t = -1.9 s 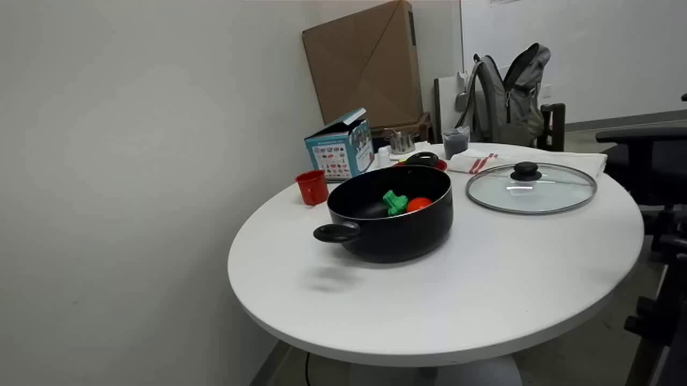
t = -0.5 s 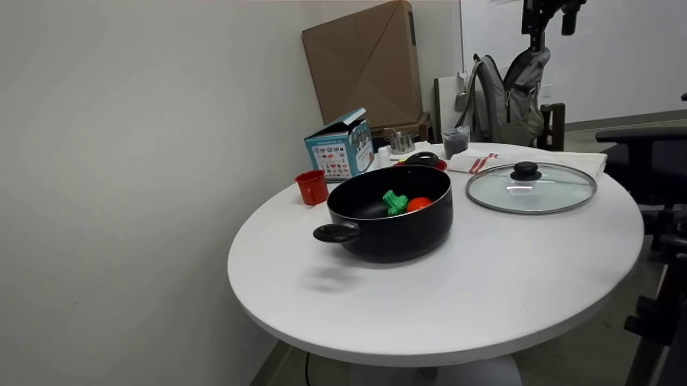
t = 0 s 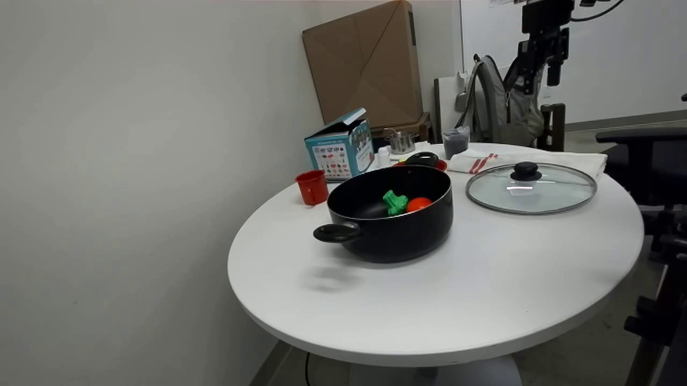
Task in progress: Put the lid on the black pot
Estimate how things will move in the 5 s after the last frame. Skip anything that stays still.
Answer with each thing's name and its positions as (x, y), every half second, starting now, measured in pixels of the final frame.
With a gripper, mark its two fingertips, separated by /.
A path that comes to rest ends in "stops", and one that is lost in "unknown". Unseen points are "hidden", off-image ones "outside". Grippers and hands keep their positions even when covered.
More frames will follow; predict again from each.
glass lid with black knob: (531, 188) (531, 188) (531, 188) (531, 188) (531, 190) (539, 188) (549, 171) (541, 135) (536, 98) (516, 90) (476, 120)
gripper: (552, 85)/(531, 97) (536, 111)/(518, 122) (528, 145)/(515, 159) (529, 162)/(519, 177) (527, 168)/(522, 177) (534, 167)/(529, 177) (545, 153)/(539, 163) (538, 113)/(531, 122) (539, 70)/(530, 79) (517, 66)/(507, 75) (472, 100)/(463, 110)

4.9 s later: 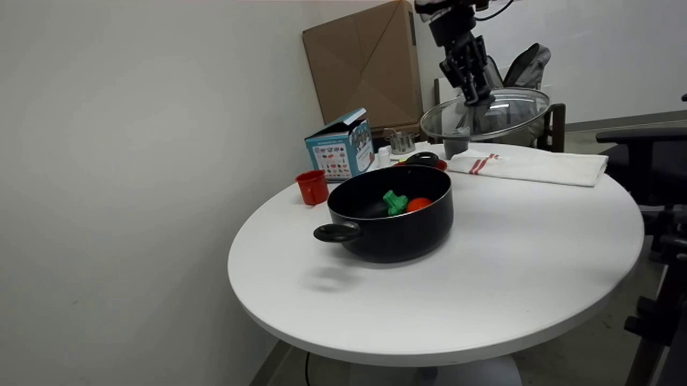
glass lid with black knob: (485, 115) (450, 135) (429, 148) (411, 164) (399, 178) (390, 181) (387, 182) (384, 182) (379, 181) (375, 177) (374, 174)
gripper: (484, 91)/(474, 101) (447, 114)/(438, 125) (423, 120)/(415, 131) (406, 141)/(399, 153) (394, 156)/(387, 170) (385, 155)/(377, 169) (383, 157)/(375, 170) (379, 157)/(372, 170) (374, 156)/(366, 168) (369, 151)/(361, 164) (370, 148)/(362, 161)

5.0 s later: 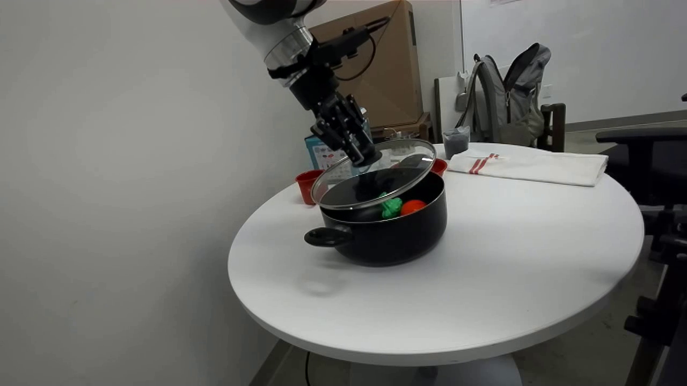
glass lid with black knob: (374, 174) (378, 176) (381, 179) (383, 184) (383, 186) (383, 190) (384, 192) (387, 188) (391, 184) stops
gripper: (370, 148)/(362, 161) (375, 149)/(367, 161) (378, 155)/(370, 167) (379, 159)/(372, 172) (379, 161)/(372, 174) (383, 166)/(376, 178) (382, 168)/(375, 178) (384, 167)/(377, 177) (388, 160)/(381, 169) (394, 160)/(388, 169) (388, 162)/(383, 173)

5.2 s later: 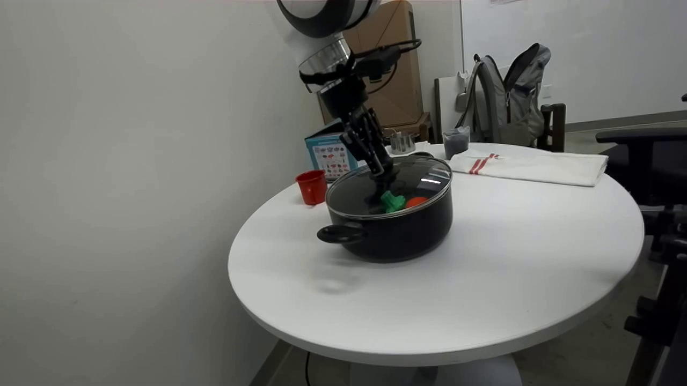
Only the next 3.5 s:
gripper: (386, 162)/(381, 173) (390, 161)/(385, 172) (392, 160)/(386, 171) (389, 162)/(383, 173) (386, 164)/(381, 176) (386, 165)/(380, 176) (387, 167)/(381, 176) (402, 168)/(393, 185)

